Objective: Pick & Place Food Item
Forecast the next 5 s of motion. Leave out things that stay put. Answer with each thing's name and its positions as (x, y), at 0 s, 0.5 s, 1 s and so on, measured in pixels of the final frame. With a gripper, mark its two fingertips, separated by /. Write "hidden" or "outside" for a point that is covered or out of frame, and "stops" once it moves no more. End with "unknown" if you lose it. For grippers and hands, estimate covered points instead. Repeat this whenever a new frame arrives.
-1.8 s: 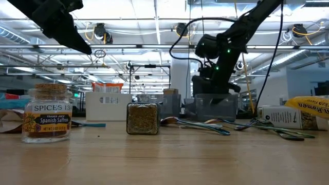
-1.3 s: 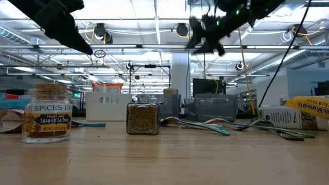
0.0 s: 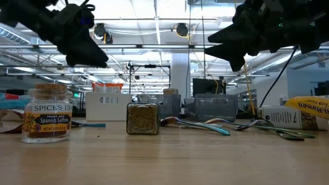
robot's left gripper: (109, 66)/(110, 59) (126, 47)/(123, 34) (138, 36)/(138, 19) (117, 19)/outside (66, 31)/(74, 19) (18, 76)/(29, 79) (20, 69)/(27, 77) (29, 83)/(35, 93) (18, 93)/(23, 104) (19, 97)/(21, 101) (4, 89)/(4, 90)
robot's right gripper: (208, 40)/(205, 51) (215, 29)/(208, 40) (234, 23)/(219, 37) (242, 28)/(219, 41) (241, 33)/(222, 41) (236, 44)/(219, 50) (235, 54)/(218, 59) (235, 65)/(218, 69) stops

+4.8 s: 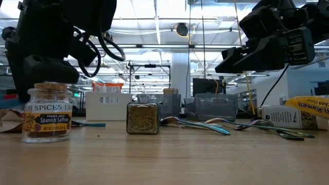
blue ramen packet: (17, 101) (15, 93) (42, 84) (68, 75) (99, 55) (121, 49) (144, 42) (163, 37) (168, 39) (172, 39) (174, 39)
teal plastic spoon: (80, 123) (80, 123) (85, 122) (90, 122) stops
robot's left gripper: (17, 97)/(18, 97) (16, 84)/(16, 84) (48, 65)/(48, 65) (69, 54)/(69, 54) (98, 32)/(98, 32) (110, 24)/(110, 24) (131, 26)/(131, 26) (163, 16)/(163, 16) (174, 12)/(174, 12) (175, 9)/(175, 9) (175, 7)/(175, 7)
robot's right gripper: (233, 66)/(216, 70) (231, 66)/(215, 69) (230, 67)/(214, 70) (227, 63)/(212, 66) (222, 65)/(210, 68) (217, 52)/(206, 55) (217, 10)/(202, 19) outside/(199, 14) (198, 3)/(185, 19) (187, 14)/(179, 27) (193, 9)/(181, 22)

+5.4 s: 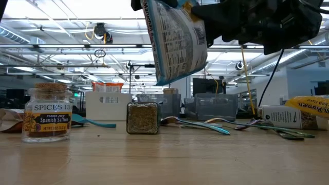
blue ramen packet: (176, 38) (175, 43) (174, 47) (173, 47) (173, 47) (173, 47) (158, 53) (129, 50) (115, 53) (111, 68) (109, 83)
robot's left gripper: (176, 9)/(176, 9) (175, 9)/(176, 8) (174, 20)/(181, 7) (166, 31)/(173, 20) (167, 30)/(171, 24) (163, 30)/(164, 29) (157, 34)/(157, 34) (129, 35)/(129, 35) (114, 43)/(114, 43) (109, 55)/(109, 55) (108, 72)/(108, 72)
robot's right gripper: (192, 11)/(186, 17) (189, 14)/(189, 14) (183, 23)/(183, 23) (182, 21)/(182, 21) (182, 21)/(182, 21) (182, 21)/(182, 21) (183, 20)/(181, 22) (185, 17)/(178, 30) (185, 22)/(178, 34) (181, 34)/(177, 43) (179, 42)/(177, 50)

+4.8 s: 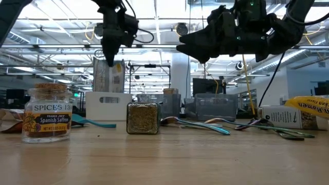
blue ramen packet: (109, 78) (109, 87) (109, 93) (107, 97) (106, 99) stops
robot's left gripper: (109, 67)/(109, 67) (109, 77)/(109, 77) (109, 83)/(109, 83) (109, 85)/(109, 85) (105, 86)/(106, 85) (104, 75)/(104, 74) (133, 39)/(134, 35) (152, 38)/(152, 31) (165, 23)/(165, 12) (167, 23)/(167, 11) (158, 56)/(159, 47)
robot's right gripper: (180, 40)/(177, 48) (179, 42)/(177, 49) (179, 40)/(177, 48) (179, 40)/(177, 48) (179, 40)/(177, 48) (179, 42)/(177, 49) (180, 54)/(179, 61) (181, 48)/(179, 60) (205, 9)/(189, 31) outside/(201, 25) (228, 49)/(210, 70)

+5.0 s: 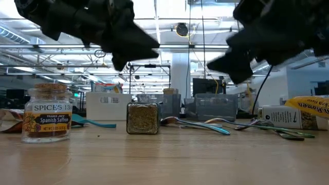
teal plastic spoon: (90, 122) (90, 122) (90, 122) (90, 122) (91, 122) (91, 122) (96, 117) (109, 107) (136, 81) (164, 56) (173, 49)
robot's left gripper: (158, 56)/(159, 47) (115, 99)/(116, 96) (78, 96)/(83, 96) (71, 117)/(76, 115) (74, 116)/(80, 113) (72, 121)/(76, 119) (81, 116)/(82, 116) (100, 95)/(101, 95) (130, 50)/(130, 50) (145, 45)/(145, 45) (151, 41)/(151, 41)
robot's right gripper: (228, 49)/(210, 70) (214, 70)/(201, 88) (198, 24)/(188, 44) (200, 19)/(188, 39) (198, 28)/(187, 46) (198, 27)/(187, 45) (197, 23)/(187, 42) (187, 10)/(184, 23) (175, 19)/(179, 21) (164, 39)/(173, 35) (169, 51)/(178, 45)

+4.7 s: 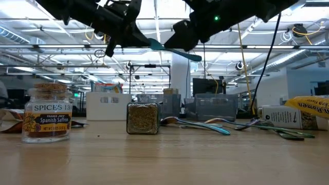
teal plastic spoon: (172, 50) (173, 48) (174, 47) (174, 47) (174, 47) (181, 49) (192, 51) (203, 54) (203, 85) (207, 97) (206, 98)
robot's left gripper: (150, 44)/(151, 44) (151, 41)/(151, 41) (151, 41)/(152, 41) (152, 41)/(152, 40) (151, 41)/(154, 38) (149, 30)/(154, 22) (141, 30)/(145, 24) (140, 35)/(144, 30) (133, 50)/(137, 46) stops
robot's right gripper: (166, 47)/(175, 42) (169, 51)/(178, 46) (172, 50)/(175, 48) (174, 50)/(174, 50) (174, 50)/(174, 50) (180, 44)/(180, 44) (199, 28)/(199, 27) (203, 52)/(203, 52) (202, 84)/(202, 84) (206, 96)/(206, 96) (203, 95)/(204, 95)

